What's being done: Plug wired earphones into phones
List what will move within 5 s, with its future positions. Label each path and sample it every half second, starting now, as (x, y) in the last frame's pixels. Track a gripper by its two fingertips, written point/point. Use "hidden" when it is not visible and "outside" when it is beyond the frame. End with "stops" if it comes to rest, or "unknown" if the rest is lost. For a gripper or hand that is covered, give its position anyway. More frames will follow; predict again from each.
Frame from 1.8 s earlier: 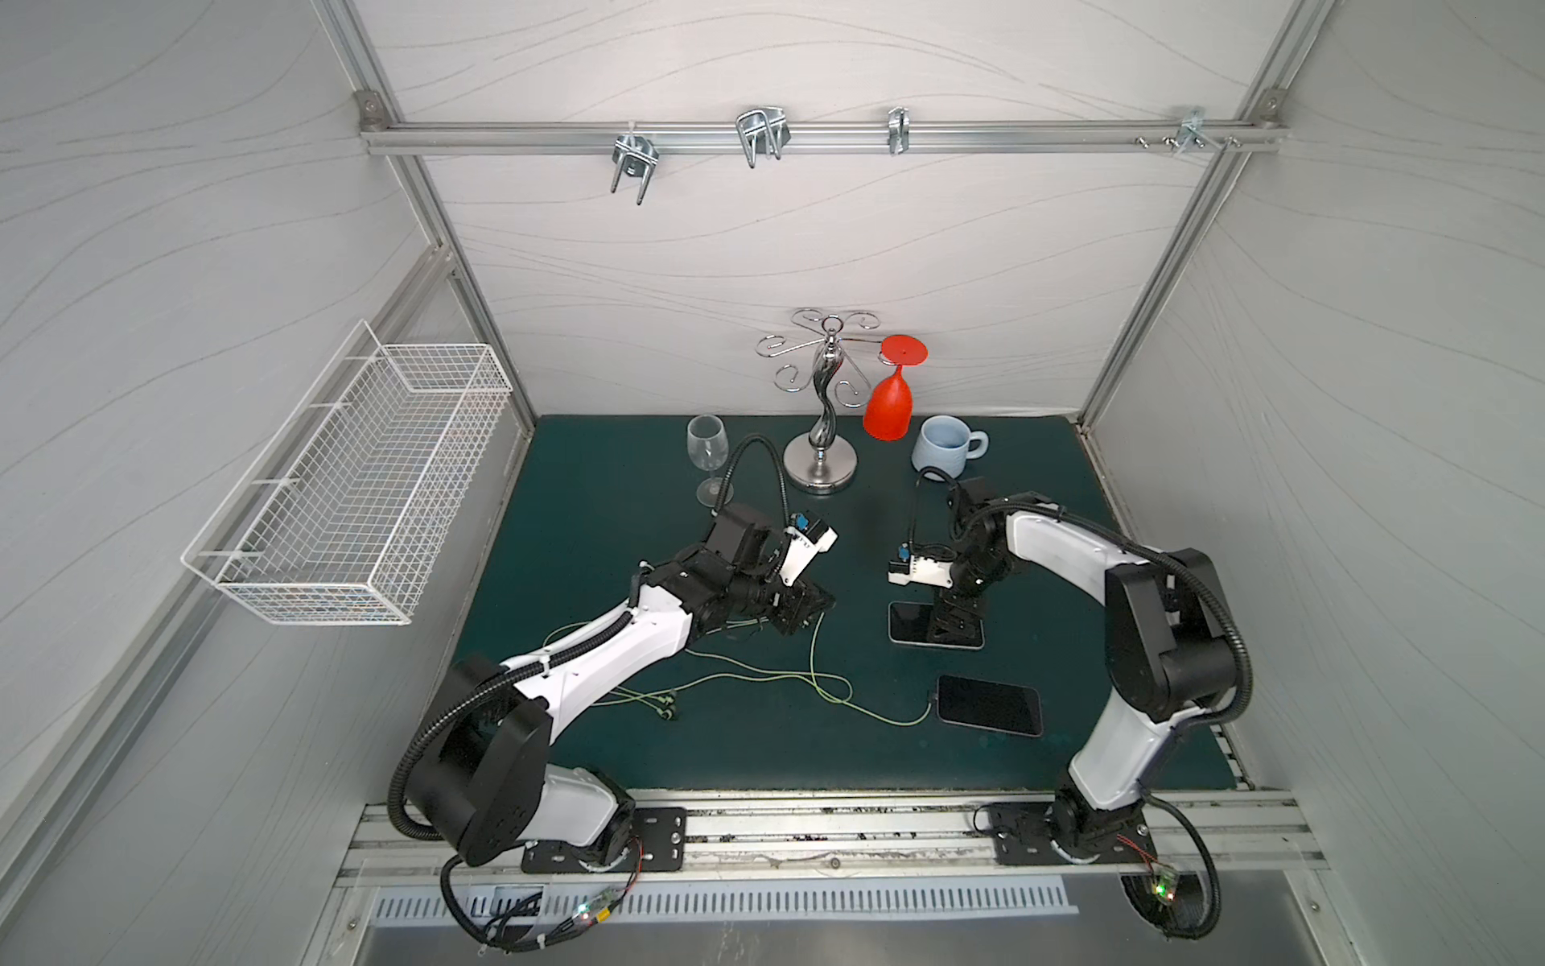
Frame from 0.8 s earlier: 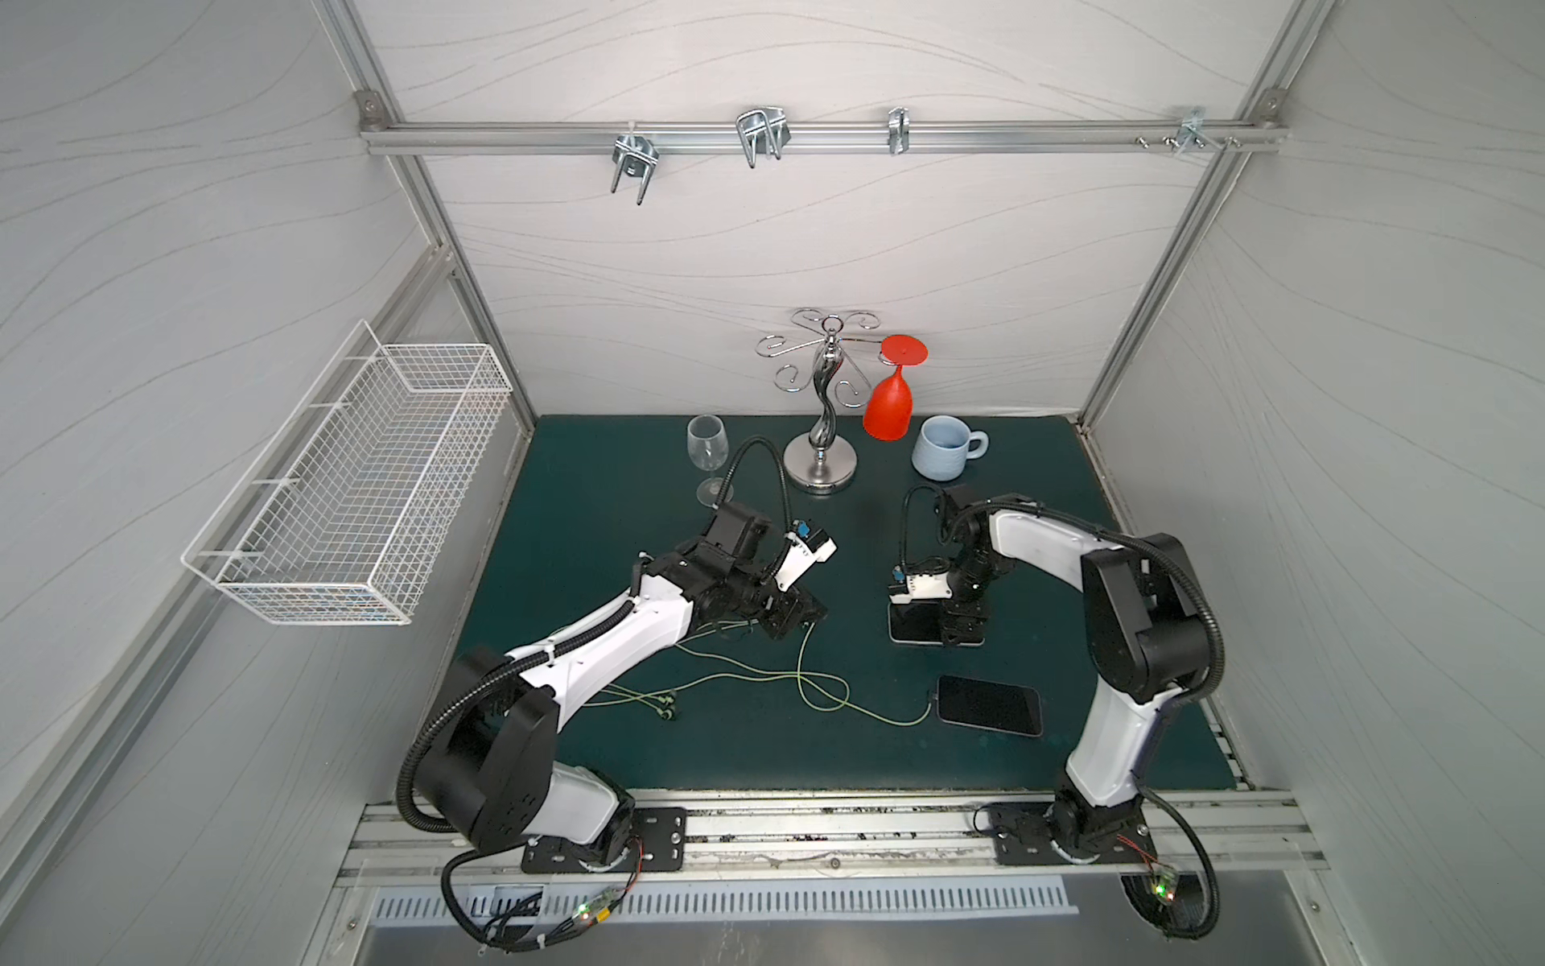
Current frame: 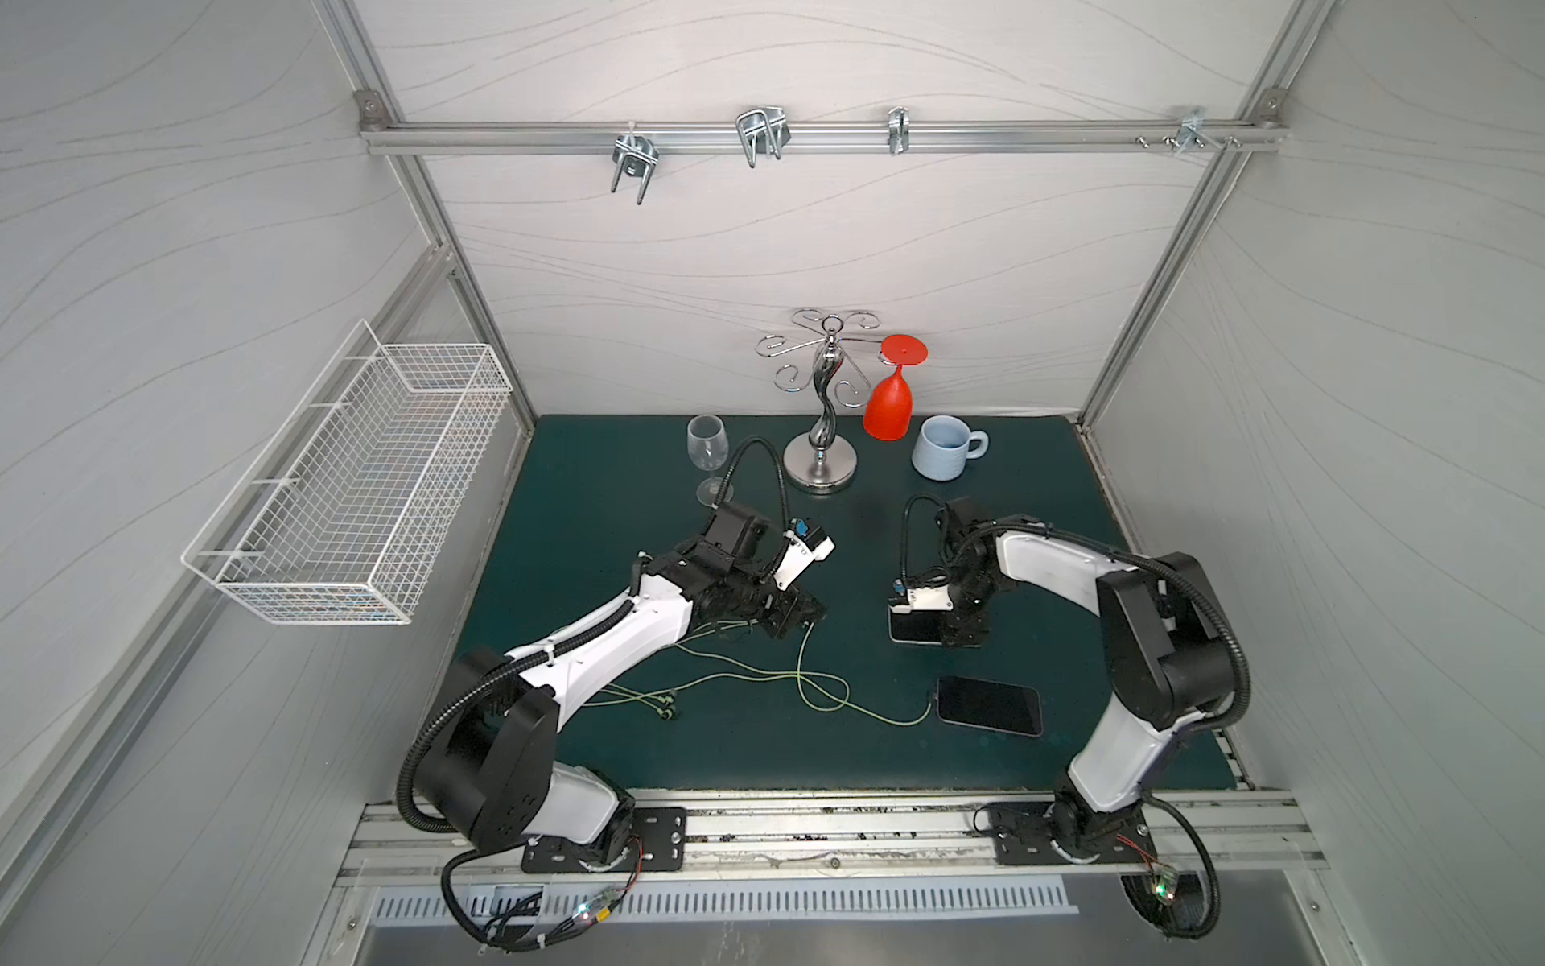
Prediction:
black phone with light edge: (934, 625) (939, 604) (951, 580) stops
left gripper: (821, 613)/(814, 623) (828, 565)/(823, 575) (872, 546)/(867, 555) (898, 568)/(893, 577) stops
right gripper: (956, 606)/(956, 645) (966, 587)/(954, 630) (982, 568)/(966, 613) stops

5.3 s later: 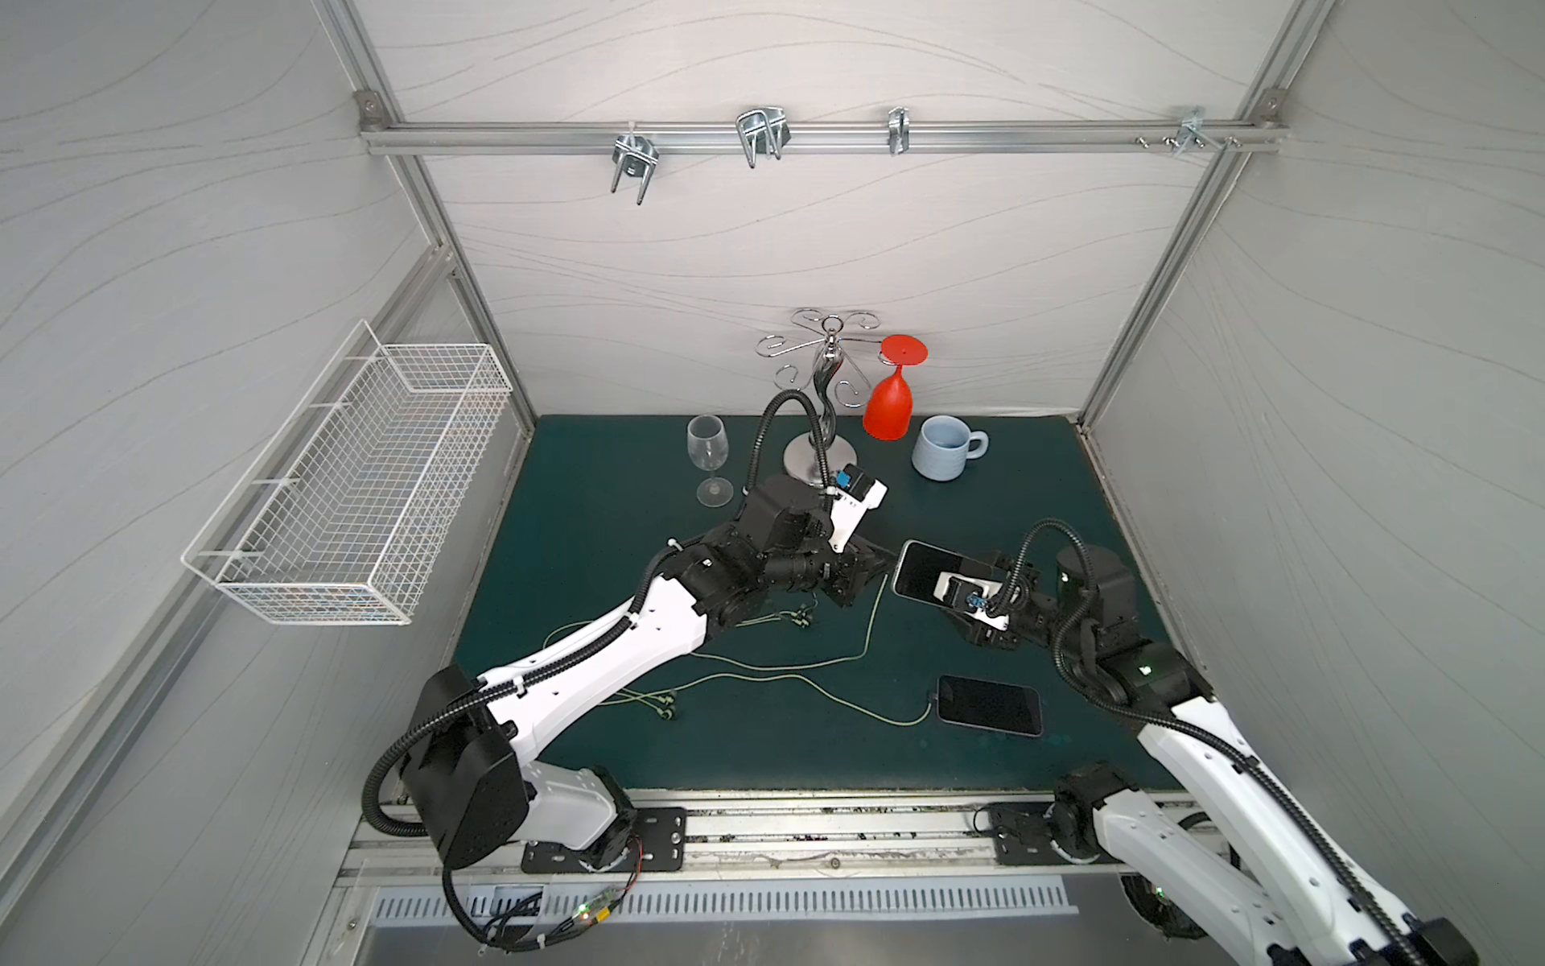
left gripper: (893, 558)/(888, 568) (893, 558)/(888, 568) (895, 559)/(890, 569) (897, 563)/(892, 573) (901, 568)/(896, 578) (904, 571)/(899, 581) (896, 559)/(885, 576) (857, 541)/(839, 570) (787, 554)/(772, 589) (731, 565)/(725, 599) (681, 559)/(680, 591)
right gripper: (975, 565)/(958, 613) (973, 561)/(956, 611) (973, 559)/(958, 611) (974, 559)/(961, 613) (977, 562)/(968, 616) (979, 564)/(972, 620) (983, 563)/(974, 616) (992, 554)/(979, 601) (1003, 553)/(987, 593) (1005, 549)/(991, 580) (1006, 532)/(1003, 562)

